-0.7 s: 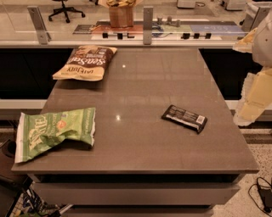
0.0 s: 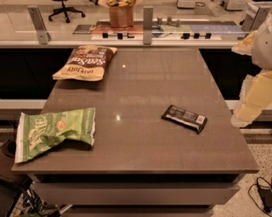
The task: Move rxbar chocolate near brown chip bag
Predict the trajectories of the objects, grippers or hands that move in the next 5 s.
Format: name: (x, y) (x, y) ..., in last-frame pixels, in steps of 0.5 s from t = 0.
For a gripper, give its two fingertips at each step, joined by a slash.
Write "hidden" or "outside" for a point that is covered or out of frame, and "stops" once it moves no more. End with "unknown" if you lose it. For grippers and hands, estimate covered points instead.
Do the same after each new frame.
black RXBAR chocolate bar: (184, 119) (184, 119) (184, 119) (184, 119) (184, 119) (184, 119) (184, 119) (184, 119) (184, 119) (180, 121) (177, 126)
white robot gripper with yellow fingers: (233, 124)/(233, 50) (222, 127)/(228, 59) (211, 130)/(223, 68) (201, 133)/(218, 76) (191, 135)/(211, 81) (180, 136)/(202, 85) (172, 139)/(195, 91) (168, 144)/(191, 99) (167, 146)/(187, 105) (165, 140)/(181, 108) (165, 134)/(176, 113)

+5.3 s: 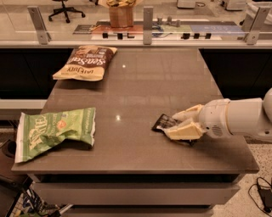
black RXBAR chocolate bar: (175, 129) (177, 125) (182, 114) (187, 96) (180, 83) (169, 72) (156, 65) (145, 64) (140, 68) (135, 71) (133, 73)
white robot gripper with yellow fingers: (164, 132)/(173, 117) (166, 128)/(174, 113) (170, 116)/(178, 103) (175, 98)/(184, 85) (169, 84)/(178, 72) (158, 74)/(167, 62) (145, 66)/(154, 55) (135, 66)/(142, 55) (130, 70)/(138, 59) (125, 74)/(133, 63) (124, 75)/(131, 64)

